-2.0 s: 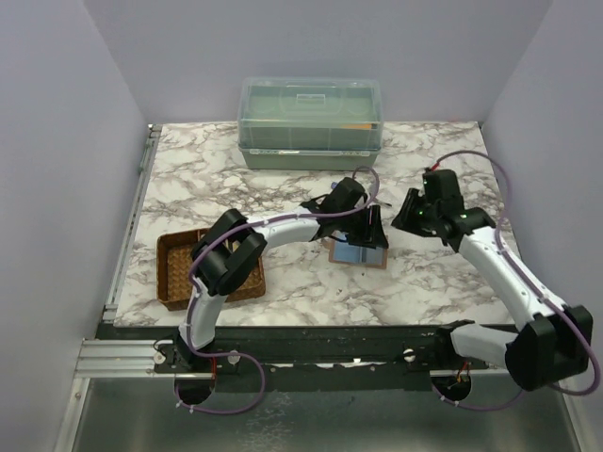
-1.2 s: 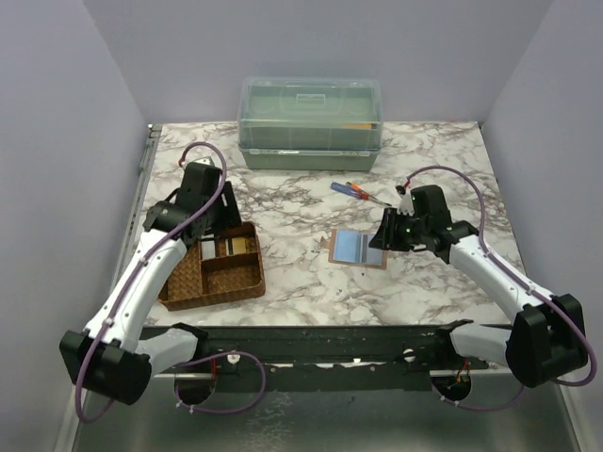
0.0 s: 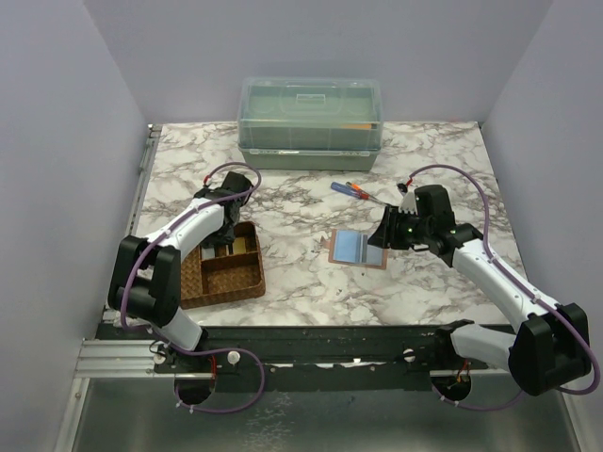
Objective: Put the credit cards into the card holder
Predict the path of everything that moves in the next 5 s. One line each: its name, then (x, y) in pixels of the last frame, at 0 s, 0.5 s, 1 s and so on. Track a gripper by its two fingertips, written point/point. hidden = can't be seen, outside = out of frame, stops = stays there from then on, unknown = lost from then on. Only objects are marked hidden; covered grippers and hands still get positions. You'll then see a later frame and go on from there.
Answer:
robot's left gripper: (205, 245)/(216, 244) (208, 243)/(213, 242) (208, 238)/(209, 238) (203, 239)/(215, 239) (204, 242)/(215, 243) (209, 240)/(212, 240) (204, 239)/(215, 240) (206, 241)/(210, 241) (209, 236)/(209, 236) (211, 217)/(211, 217) (267, 182)/(267, 182)
robot's right gripper: (369, 241)/(377, 241) (369, 241)/(377, 241) (369, 241)/(377, 241) (369, 241)/(377, 241) (369, 241)/(377, 242) (369, 241)/(377, 242) (368, 242)/(377, 242) (368, 242)/(376, 242) (368, 242)/(376, 242) (368, 242)/(376, 243) (358, 239)/(364, 240)

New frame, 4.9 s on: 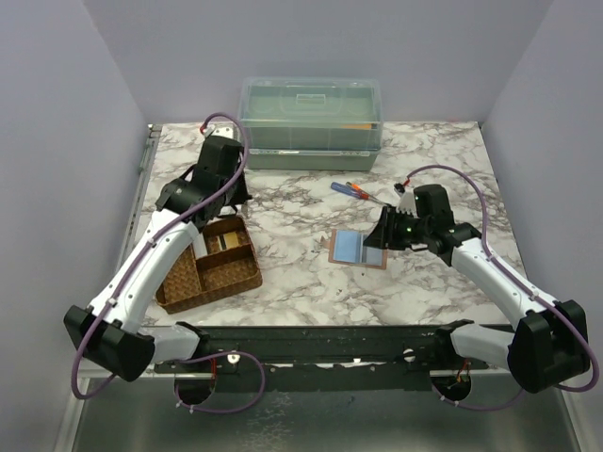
black credit card: hidden (328, 202) (331, 202) (338, 203) (344, 204) (360, 234) (368, 251) stops
robot's left gripper: (243, 190)/(243, 190) (305, 192)/(305, 192) (327, 189)/(327, 189) (334, 188)/(334, 188) (337, 195)/(337, 195) (322, 218)/(337, 212) (337, 246)/(347, 243) (337, 249)/(344, 247) (335, 251)/(340, 250) stops
robot's right gripper: (364, 242)/(372, 243) (348, 223)/(352, 225) (347, 215)/(347, 217) (350, 216)/(349, 216) (352, 215)/(352, 215) (370, 240)/(370, 240) (377, 259)/(377, 259) stops

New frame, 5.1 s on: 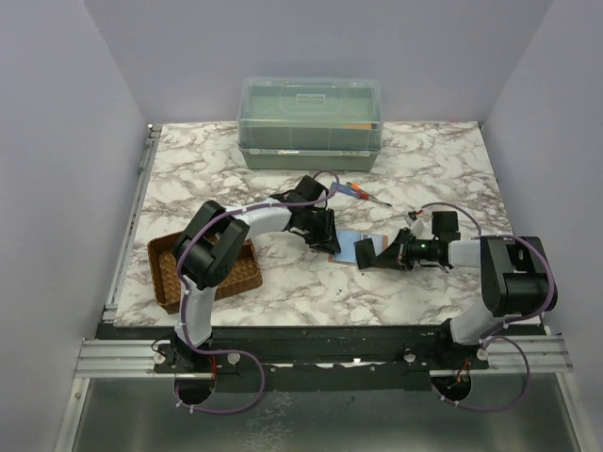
black credit card: (365, 252) (363, 247) (361, 245) (359, 246) (357, 247) (354, 247) (350, 247) (347, 246) (344, 245) (341, 243) hidden
brown card holder with blue sleeves: (358, 249) (358, 249) (358, 248) (359, 248) (359, 248) (359, 248) (358, 249) (357, 250) (353, 249) (349, 246) (343, 245)
robot's left gripper: (335, 251)/(340, 251) (335, 252)/(340, 251) (336, 252)/(341, 252) (333, 243)/(343, 242) (329, 242)/(338, 242) (328, 247)/(333, 247) (326, 244)/(334, 244) (318, 236)/(333, 236) (319, 240)/(330, 239) (323, 241)/(330, 240) (324, 243)/(335, 242)
robot's right gripper: (373, 261)/(373, 261) (371, 255)/(371, 255) (364, 256)/(364, 256) (365, 253)/(368, 256) (369, 244)/(373, 247) (348, 246)/(352, 249) (352, 242)/(362, 247) (380, 242)/(395, 252) (372, 247)/(382, 256) (362, 238)/(370, 247) (341, 239)/(349, 247)

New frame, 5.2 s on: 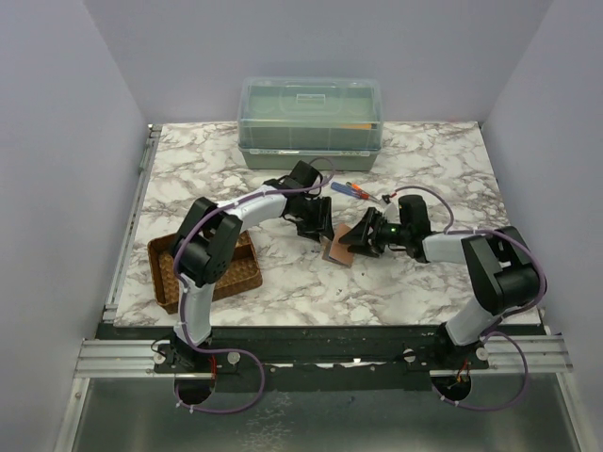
robot's left gripper: (322, 240)/(334, 238) (320, 233)/(328, 233) (321, 235)/(323, 235) (326, 234)/(326, 234) (333, 239)/(333, 239) (333, 239)/(333, 239) (333, 240)/(333, 240) (334, 241)/(334, 241) (336, 242)/(336, 242) (337, 245)/(337, 245) (337, 249)/(337, 249)
robot's right gripper: (340, 240)/(348, 249) (341, 243)/(344, 247) (340, 244)/(344, 247) (339, 244)/(342, 247) (339, 244)/(341, 246) (339, 244)/(341, 246) (339, 244)/(341, 246) (339, 244)/(340, 245) (349, 237)/(350, 238) (354, 239)/(355, 240) (364, 246)/(364, 246)

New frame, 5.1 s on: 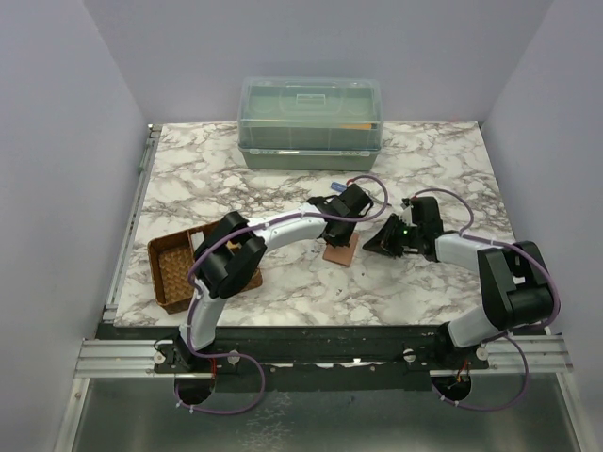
brown card holder with blue sleeves: (341, 248) hidden hidden hidden hidden (341, 254) (339, 264) stops
robot's left gripper: (339, 249)/(339, 249) (343, 250)/(343, 250) (342, 251)/(342, 251) (342, 251)/(342, 251) (341, 251)/(348, 253) (337, 261)/(350, 264) (316, 228)/(332, 228) (331, 238)/(335, 237) (330, 255)/(332, 254) stops
robot's right gripper: (364, 246)/(365, 247) (362, 251)/(363, 251) (360, 249)/(361, 250) (360, 248)/(360, 248) (361, 246)/(362, 246) (361, 244)/(363, 245) (343, 251)/(349, 255) (337, 260)/(338, 260) (335, 260)/(335, 260) (324, 255)/(331, 258) (320, 257)/(326, 259)

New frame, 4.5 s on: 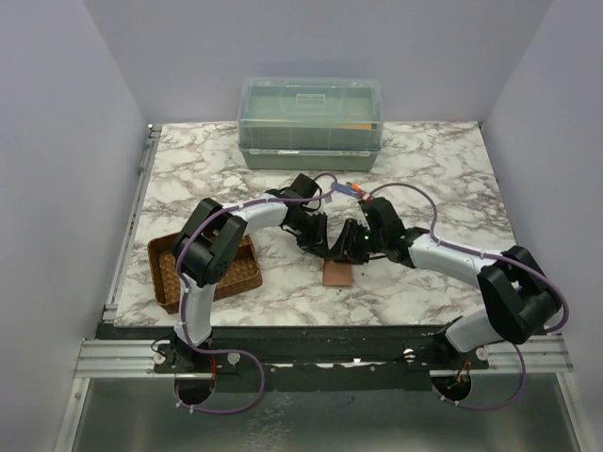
robot's right gripper: (326, 257)/(333, 260) (320, 256)/(326, 258) (321, 262)/(325, 263) (326, 262)/(326, 262) (333, 264)/(333, 264) (334, 266)/(334, 266) (337, 265)/(337, 265) (337, 265)/(337, 265) (332, 262)/(332, 262) (335, 266)/(335, 266) (337, 268)/(337, 268)

